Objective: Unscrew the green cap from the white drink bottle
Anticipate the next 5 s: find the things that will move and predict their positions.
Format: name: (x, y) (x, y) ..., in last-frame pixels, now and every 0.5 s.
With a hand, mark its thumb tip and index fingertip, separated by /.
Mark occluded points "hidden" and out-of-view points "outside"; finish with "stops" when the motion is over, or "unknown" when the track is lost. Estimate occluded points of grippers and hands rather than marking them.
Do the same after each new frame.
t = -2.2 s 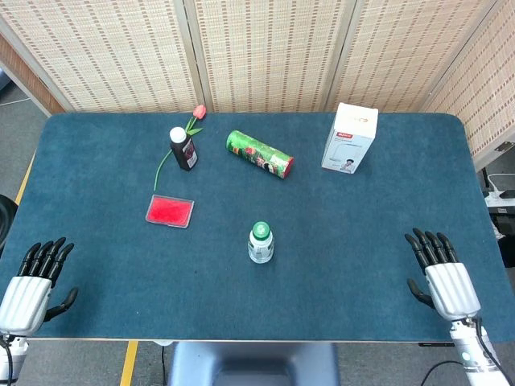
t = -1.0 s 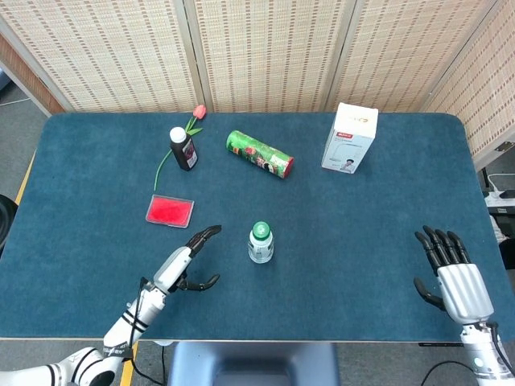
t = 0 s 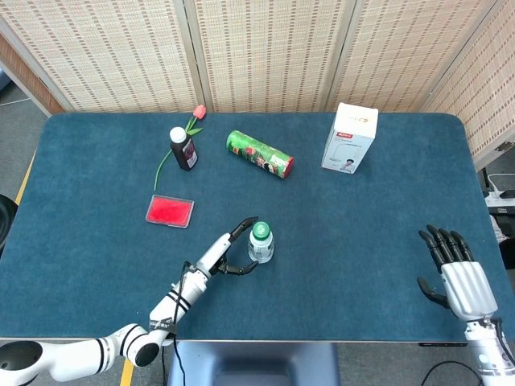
white drink bottle: (261, 245) (262, 247) (263, 250) (264, 252) (264, 251) (264, 250) (264, 252) (264, 256) (264, 258) stops
green bottle cap: (261, 230) (265, 234) (271, 241) (274, 242) (276, 239) (277, 239) (272, 238) (269, 241) (271, 245) (271, 248) (269, 250)
left robot hand: (257, 262)/(258, 219) (268, 258)/(269, 221) (273, 261)/(273, 231) (274, 262)/(270, 233) (274, 261)/(271, 232) (275, 261)/(271, 231) (276, 261)/(266, 231) (276, 263)/(264, 233) (276, 266)/(267, 236) (277, 268)/(271, 238) (277, 268)/(274, 239)
right robot hand: (418, 278)/(419, 232) (418, 279)/(418, 233) (412, 276)/(410, 229) (377, 268)/(365, 228) (332, 263)/(311, 233) (312, 261)/(290, 231) (302, 260)/(281, 230) (297, 261)/(276, 230) (295, 263)/(273, 232) (292, 266)/(271, 235) (287, 271)/(264, 238)

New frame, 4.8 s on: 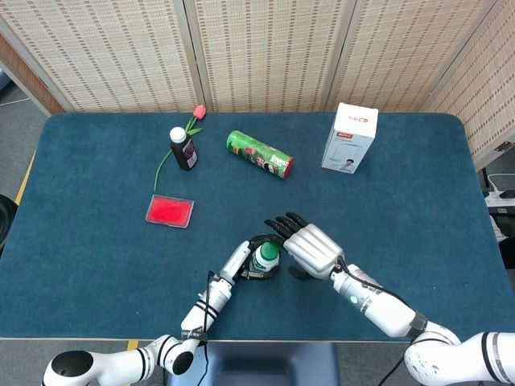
green bottle cap: (270, 251) (268, 249) (268, 247) (266, 245) (269, 247) (270, 247) (270, 249) (271, 249) (272, 249) hidden (299, 202)
left robot hand: (277, 269)/(275, 239) (276, 267)/(271, 239) (276, 267)/(271, 239) (276, 266)/(268, 238) (278, 267)/(270, 239) (277, 268)/(270, 239) (276, 270)/(270, 240) (276, 270)/(270, 240) (277, 270)/(270, 240) (275, 270)/(268, 240) (268, 271)/(263, 240)
right robot hand: (289, 268)/(269, 237) (284, 275)/(257, 240) (287, 267)/(261, 233) (298, 267)/(273, 235) (292, 268)/(266, 236) (285, 262)/(264, 232) (275, 261)/(258, 235) (274, 259)/(259, 235) (278, 255)/(266, 235) (296, 249)/(284, 229) (326, 251)/(306, 211)

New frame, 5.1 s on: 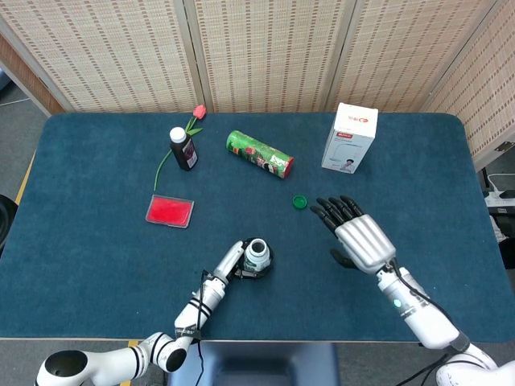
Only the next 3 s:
white drink bottle: (256, 257) (262, 262) (261, 265) (258, 264) (251, 254) (248, 237) (256, 224)
left robot hand: (266, 271)/(262, 240) (275, 273)/(276, 232) (275, 277)/(277, 233) (268, 278)/(270, 230) (240, 272)/(242, 223) (203, 275)/(204, 225) (159, 282)/(163, 236)
right robot hand: (332, 251)/(311, 207) (335, 249)/(315, 207) (334, 251)/(313, 208) (337, 252)/(317, 208) (342, 256)/(322, 212) (355, 262)/(336, 218) (382, 269)/(369, 226)

